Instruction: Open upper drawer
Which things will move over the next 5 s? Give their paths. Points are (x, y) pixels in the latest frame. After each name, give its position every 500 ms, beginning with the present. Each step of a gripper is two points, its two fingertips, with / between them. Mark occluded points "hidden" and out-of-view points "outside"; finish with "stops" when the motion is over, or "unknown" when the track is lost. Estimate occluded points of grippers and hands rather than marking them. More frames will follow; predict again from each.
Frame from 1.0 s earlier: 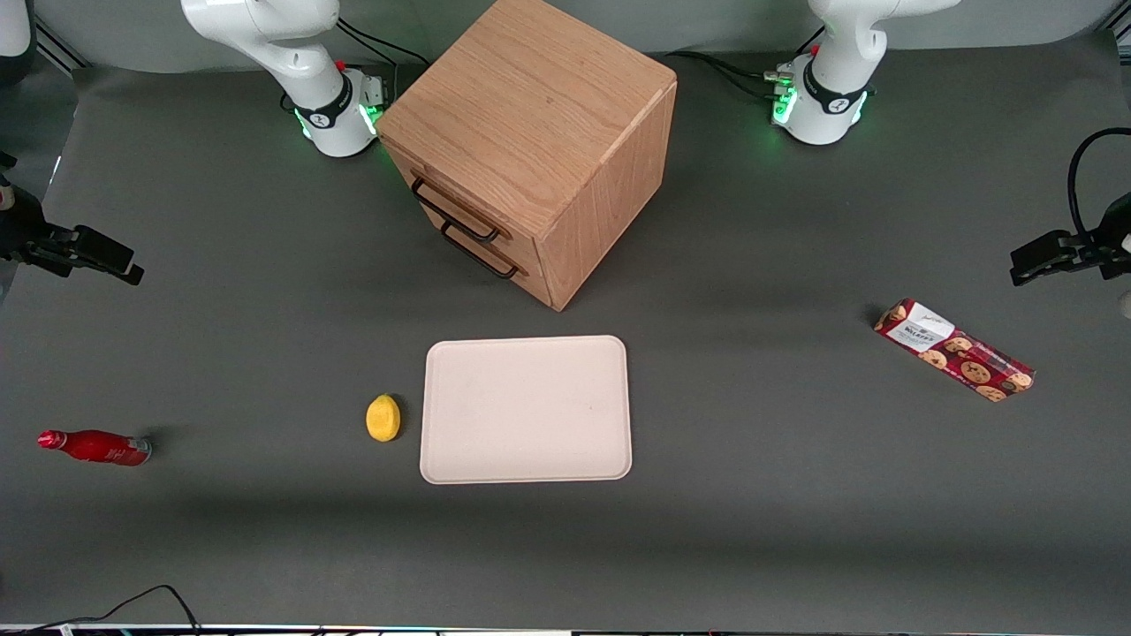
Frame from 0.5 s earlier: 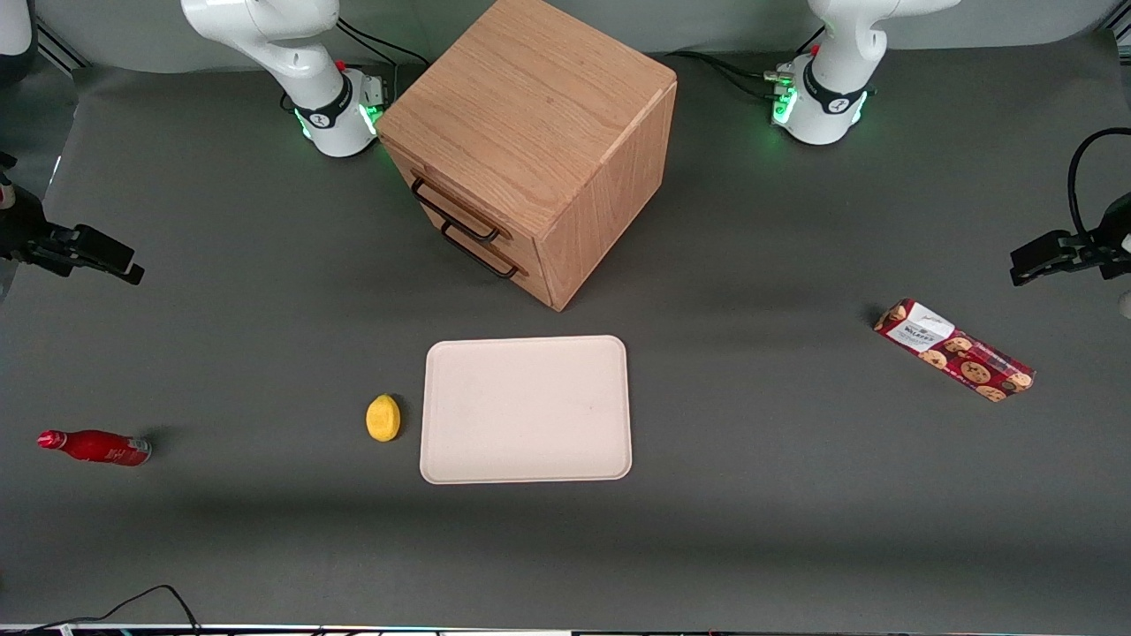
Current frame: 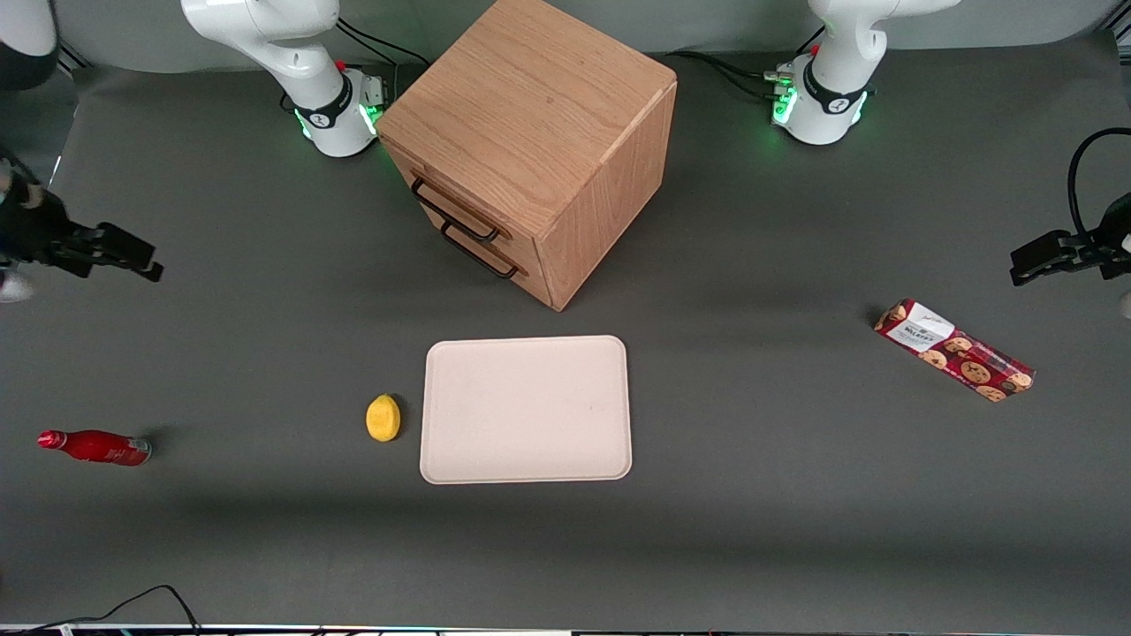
gripper: (92, 272)/(157, 276) (193, 277)/(259, 253) (306, 276)/(359, 238) (363, 265)/(406, 222) (408, 260)/(445, 217) (418, 255)/(453, 213) (422, 256)/(457, 214) (425, 261)/(459, 220) (426, 265)/(460, 225) (424, 268)/(458, 229) (413, 278)/(449, 239)

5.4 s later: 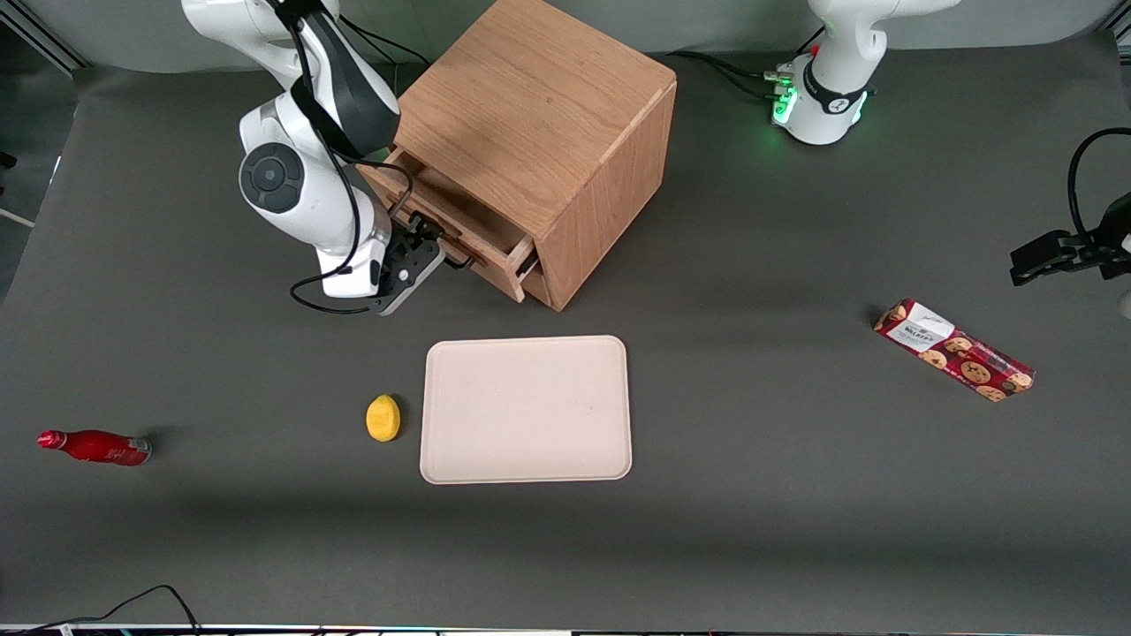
wooden upper drawer with black handle: (502, 171) (489, 188) (476, 202) (461, 219) (447, 235) (436, 248) (431, 254) (426, 259) stops
gripper: (400, 289)/(437, 251) (382, 302)/(421, 265) (365, 314)/(406, 278) (349, 331)/(392, 296) (330, 350)/(374, 316) (317, 362)/(363, 329) (309, 370)/(356, 337) (300, 377)/(347, 345) (300, 379)/(347, 346) (291, 373)/(338, 340) (264, 368)/(316, 334)

